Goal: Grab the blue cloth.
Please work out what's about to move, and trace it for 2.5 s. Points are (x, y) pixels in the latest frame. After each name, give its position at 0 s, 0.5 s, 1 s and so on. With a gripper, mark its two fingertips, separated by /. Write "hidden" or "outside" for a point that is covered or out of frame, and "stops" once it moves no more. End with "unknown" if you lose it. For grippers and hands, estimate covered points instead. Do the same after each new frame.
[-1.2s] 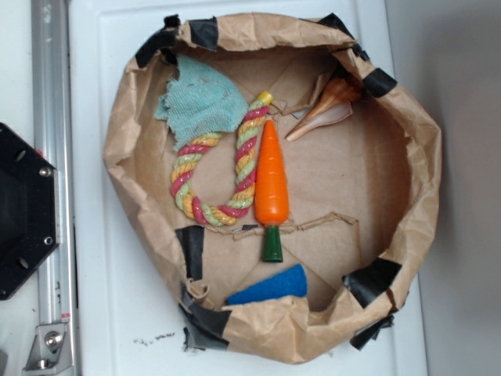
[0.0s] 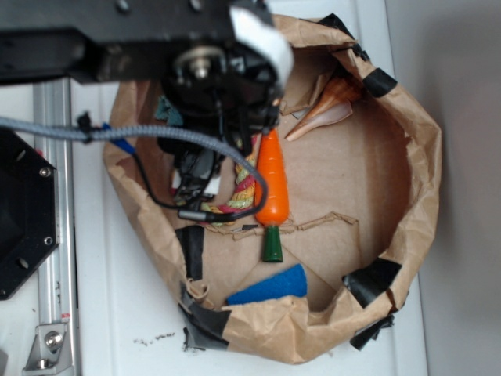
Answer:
robot's right gripper: (217, 73)/(209, 157) (181, 87)/(167, 159) (189, 47)/(177, 118) (202, 44)/(189, 113) (210, 57)/(199, 116) (205, 72)/(198, 106)

